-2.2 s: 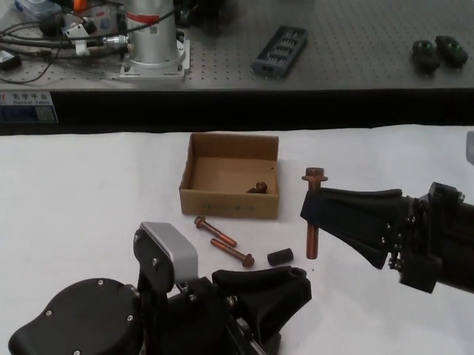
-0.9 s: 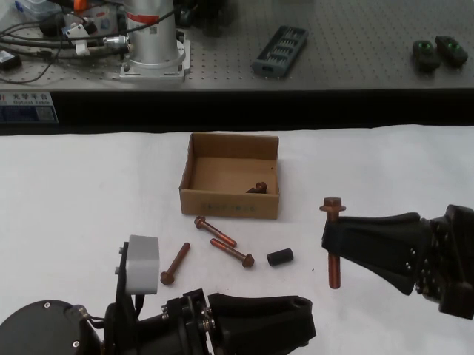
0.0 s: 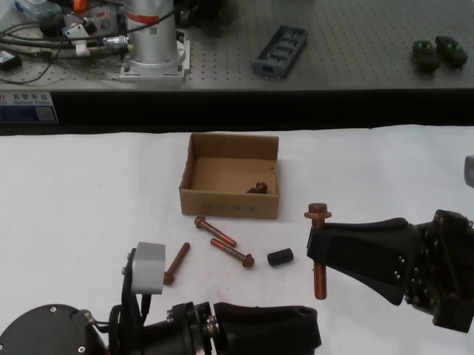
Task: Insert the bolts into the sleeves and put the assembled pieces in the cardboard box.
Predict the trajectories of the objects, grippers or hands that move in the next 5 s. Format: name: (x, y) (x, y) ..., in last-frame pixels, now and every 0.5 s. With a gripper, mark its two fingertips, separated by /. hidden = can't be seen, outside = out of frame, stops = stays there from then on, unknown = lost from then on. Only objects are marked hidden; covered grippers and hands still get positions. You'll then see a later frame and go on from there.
copper bolt: (319, 249) (318, 253) (305, 273) (302, 279) (295, 285) (278, 294) (235, 184) (227, 146) (233, 160) (232, 174) (231, 181)
black sleeve: (307, 323) (308, 326) (310, 335) (307, 323) (296, 297) (278, 281) (235, 176) (228, 141) (235, 154) (232, 172) (227, 185)
robot's left gripper: (304, 322)/(311, 331) (305, 328)/(313, 338) (307, 333)/(314, 344) (305, 327)/(312, 338) (299, 302)/(306, 310) (281, 286)/(290, 291) (248, 202)/(259, 206) (216, 137)/(226, 139) (240, 140)/(248, 142) (226, 149)/(248, 155) (225, 135)/(240, 138)
robot's right gripper: (316, 237)/(316, 236) (315, 242)/(315, 240) (300, 262)/(300, 260) (298, 270)/(298, 268) (298, 286)/(298, 278) (334, 233)/(333, 225) (390, 258)/(391, 258) (388, 329)/(388, 328) (398, 350)/(398, 349) (401, 350)/(401, 348) (401, 337)/(402, 336)

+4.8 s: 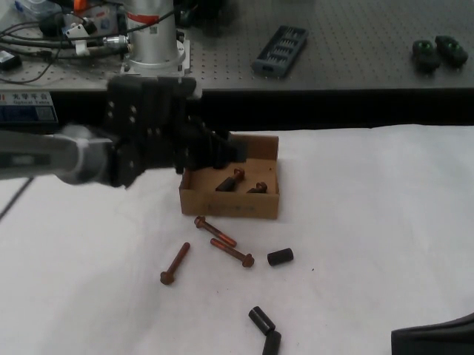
copper bolt: (231, 181) (231, 181) (231, 181) hidden (231, 181) hidden hidden (231, 181) (231, 181) (237, 191) (250, 202)
black sleeve: (227, 185) (227, 185) (227, 185) hidden hidden hidden hidden hidden hidden hidden (243, 206)
copper bolt: (175, 265) (175, 265) (175, 265) hidden (175, 265) (175, 265) (175, 265) (175, 265) (175, 265) (170, 280) hidden
cardboard box: (230, 176) (230, 176) (230, 176) (230, 176) (230, 176) (230, 176) (230, 176) (230, 176) (230, 176) (233, 189) (233, 189)
robot's left gripper: (229, 150)/(248, 153) (207, 138)/(221, 142) (188, 190)/(202, 193) (202, 244)/(209, 259) (256, 281)/(250, 303) (253, 293)/(242, 312) (271, 313)/(259, 333) (269, 325)/(257, 345) (256, 325)/(259, 338) outside outside
robot's right gripper: (401, 345)/(401, 343) (401, 322)/(401, 320) (395, 302)/(396, 301) (372, 298)/(373, 298) (372, 303)/(372, 302) (405, 317)/(405, 315) (407, 316)/(407, 314) (407, 329)/(407, 327) (407, 329)/(407, 328) (408, 319)/(408, 318) (410, 312)/(409, 311)

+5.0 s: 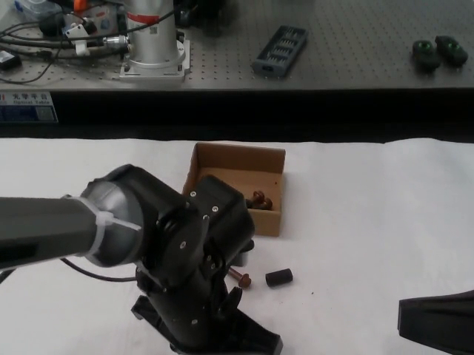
copper bolt: hidden hidden hidden (170, 281) (170, 281) (170, 281) (170, 281) (177, 283) (195, 289) (205, 294) (205, 294)
robot's left gripper: outside outside (191, 309)/(221, 329) (165, 253)/(169, 281) (183, 250)/(179, 278) (172, 230)/(172, 253) (156, 250)/(158, 271) (154, 269)/(157, 285) (224, 289)/(233, 299) (214, 265)/(222, 276) (193, 290)/(192, 306)

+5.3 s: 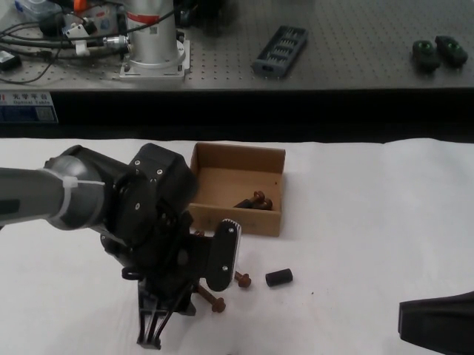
copper bolt: (205, 294) (205, 295) (204, 296) (207, 303) (224, 335) (232, 349) (234, 351) (237, 354) stops
robot's left gripper: (195, 298)/(191, 314) (207, 279)/(199, 304) (207, 286)/(199, 308) (203, 290)/(207, 303) (237, 312)/(250, 313) (269, 284)/(281, 287) (218, 311)/(232, 330) (227, 329)/outside (230, 319)/(242, 344) (227, 328)/(239, 351) (233, 351)/outside

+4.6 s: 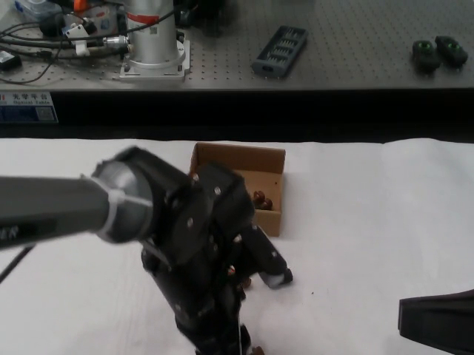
robot's left gripper: (229, 335)/outside (233, 354)/outside outside outside outside (115, 226)/(131, 227) (136, 271)/(150, 275) (176, 340)/(188, 347) outside outside outside
robot's right gripper: (410, 312)/(410, 310) (411, 311)/(410, 310) (412, 306)/(411, 304) (423, 278)/(422, 277) (425, 293)/(423, 293) (380, 336)/(381, 337) (299, 335)/(301, 335) outside outside outside outside

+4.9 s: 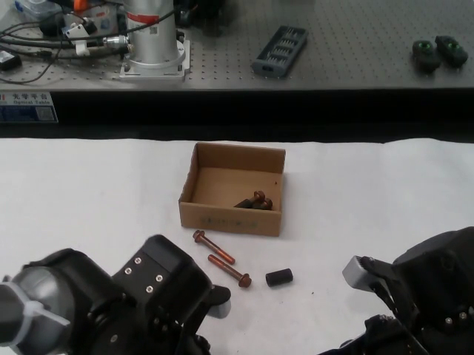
robot's left gripper: outside outside outside outside (153, 269)/(170, 269) (77, 233)/(104, 230) (16, 254)/(47, 251) outside/(30, 287) outside/(22, 287) stops
robot's right gripper: outside outside outside outside (317, 348)/(323, 349) (264, 349)/(274, 353) (270, 350)/outside (266, 329)/(289, 343) outside outside outside

